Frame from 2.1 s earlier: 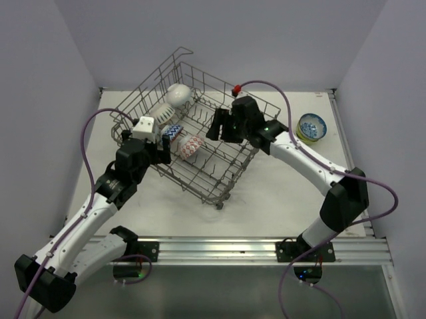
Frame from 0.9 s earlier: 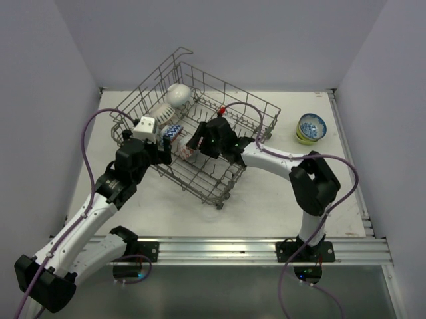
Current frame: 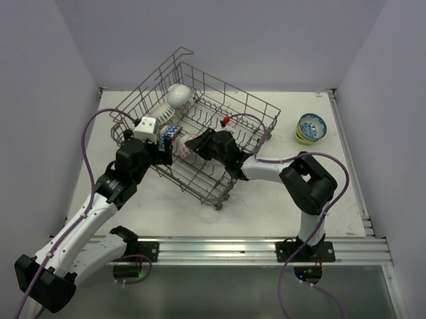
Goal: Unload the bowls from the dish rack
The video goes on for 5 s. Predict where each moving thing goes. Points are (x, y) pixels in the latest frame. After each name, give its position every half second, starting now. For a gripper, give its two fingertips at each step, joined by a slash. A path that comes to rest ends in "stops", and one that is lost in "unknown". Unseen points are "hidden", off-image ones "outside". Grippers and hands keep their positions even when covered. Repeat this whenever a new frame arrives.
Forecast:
red-patterned bowl with blue interior: (190, 146) (188, 142) (184, 128) (225, 112) (309, 106) (318, 127) (320, 123) (315, 124) stops
robot's right gripper: (186, 143)/(190, 147) (185, 139)/(187, 140) (180, 122)/(181, 123) (218, 101)/(219, 102) (304, 99)/(305, 100) (308, 120)/(310, 120) (308, 118)/(309, 119) (303, 121)/(304, 121) (300, 121)/(303, 121) (300, 112)/(312, 114) (264, 95)/(279, 97)

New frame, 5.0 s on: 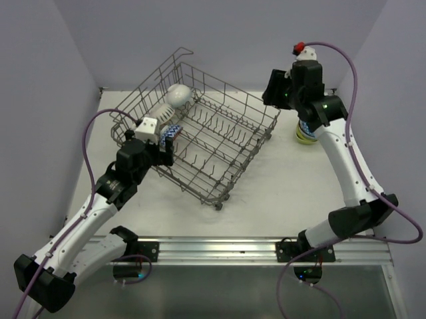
blue zigzag bowl with orange interior: (171, 136) (171, 136) (171, 136) (171, 136) (171, 136) (171, 135) (171, 135) (170, 132) (170, 126) (199, 104) (277, 88)
robot's left gripper: (148, 142)/(173, 146) (137, 140)/(163, 142) (136, 141)/(162, 143) (138, 141)/(164, 144) (139, 141)/(166, 144) (142, 142)/(168, 145) (144, 142)/(169, 146) (143, 142)/(169, 146) (140, 142)/(166, 145) (135, 141)/(162, 143) (137, 141)/(163, 144)
robot's right gripper: (264, 95)/(278, 97) (181, 129)/(193, 131) (163, 130)/(176, 134) (163, 130)/(176, 134) (169, 135)/(182, 140) (163, 129)/(175, 135) (165, 132)/(169, 135) (166, 131)/(168, 133) (164, 119)/(164, 119) (184, 101)/(185, 102) (283, 81)/(284, 81)

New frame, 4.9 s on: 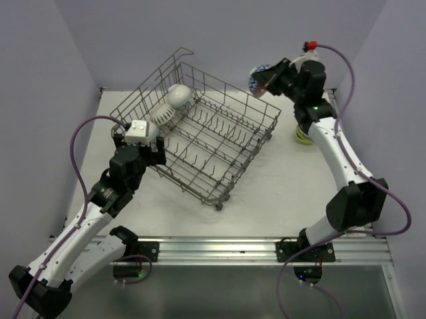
blue zigzag bowl with orange interior: (262, 80) (317, 109) (321, 123) (319, 121) (317, 121) (315, 122) hidden (315, 122) stops
robot's right gripper: (253, 75)/(253, 76) (304, 102)/(305, 103) (305, 119)/(306, 119) (305, 118)/(306, 118) (304, 119)/(305, 119) (301, 114)/(310, 116) (282, 87)/(298, 89) (196, 96)/(211, 100) (161, 111)/(177, 120) (159, 107)/(175, 118) (158, 109)/(173, 120)

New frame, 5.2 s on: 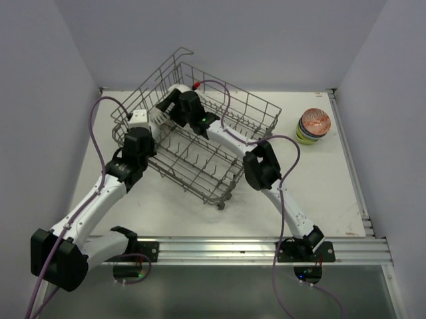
white bowl with dark stripes: (160, 114) (162, 114) (163, 114) (163, 113) (164, 106) (179, 91) (258, 86) (279, 132) (296, 171) (294, 170) (292, 169)
robot's left gripper: (144, 142)/(150, 142) (151, 141)/(155, 141) (150, 141)/(155, 141) (137, 145)/(160, 143) (128, 145)/(154, 141) (121, 144)/(148, 139) (120, 142)/(147, 138) (124, 142)/(151, 139) (126, 142)/(153, 140) stops
robot's right gripper: (157, 107)/(170, 117) (158, 108)/(168, 116) (158, 109)/(159, 110) (159, 109)/(159, 109) (159, 105)/(159, 105) (161, 85)/(162, 85) (258, 87)/(259, 87) (284, 160)/(285, 161) (283, 167)/(284, 167) (280, 165)/(284, 166) (276, 157)/(289, 160)

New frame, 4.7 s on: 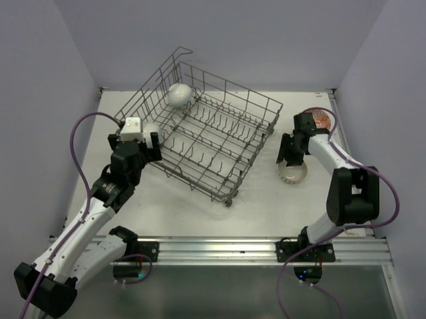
plain white bowl: (149, 134) (149, 134) (149, 134) hidden hidden hidden hidden hidden hidden hidden (174, 113)
robot's left gripper: (129, 143)/(156, 141) (131, 143)/(158, 142) (141, 102)/(168, 105) (146, 127)/(169, 135) (139, 129)/(161, 138) (140, 128)/(160, 138) (141, 127)/(159, 137) (142, 127)/(158, 136) (140, 128)/(156, 136) (142, 115)/(160, 122) (155, 100)/(175, 104)
robot's right gripper: (277, 162)/(287, 165) (277, 145)/(293, 150) (271, 142)/(287, 147) (267, 146)/(282, 150) (265, 145)/(280, 149) stops

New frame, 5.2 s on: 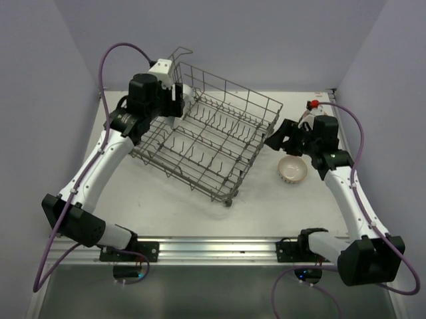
plain white bowl: (174, 113) (200, 127) (205, 131) (217, 129) (243, 121) (288, 130) (292, 157) (293, 164) stops
robot's left gripper: (165, 100)/(184, 103) (187, 117)/(199, 117) (194, 120)/(202, 121) (193, 124)/(201, 124) (167, 112)/(185, 116) (147, 126)/(169, 128) (143, 125)/(169, 128) stops
robot's right gripper: (265, 141)/(279, 144) (234, 135)/(247, 135) (213, 132)/(223, 132) (213, 134)/(214, 134) (238, 129)/(239, 129) (301, 141)/(302, 142) (304, 167)/(305, 167) (304, 173)/(305, 173) (302, 171)/(305, 173) (296, 168)/(308, 174) (297, 167)/(310, 174)

